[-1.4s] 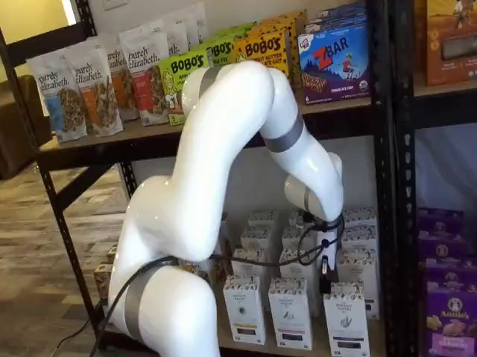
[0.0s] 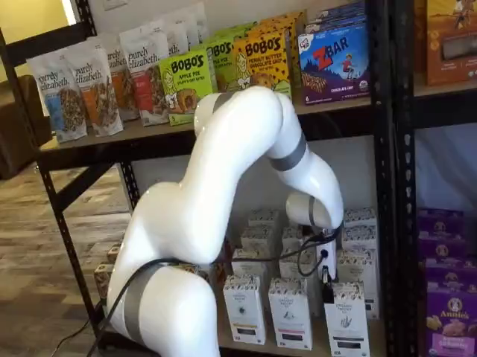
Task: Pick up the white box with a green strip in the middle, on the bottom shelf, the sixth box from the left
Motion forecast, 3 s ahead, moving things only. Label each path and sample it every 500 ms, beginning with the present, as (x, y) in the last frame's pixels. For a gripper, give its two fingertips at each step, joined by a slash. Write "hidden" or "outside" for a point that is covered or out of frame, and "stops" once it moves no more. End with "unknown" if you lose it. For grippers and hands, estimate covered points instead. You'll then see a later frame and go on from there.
gripper: (329, 299)/(330, 275) (332, 303)/(333, 279) (334, 306)/(335, 283) (337, 310)/(338, 288) (338, 311)/(338, 291) (338, 310)/(339, 293) (339, 309)/(339, 296)

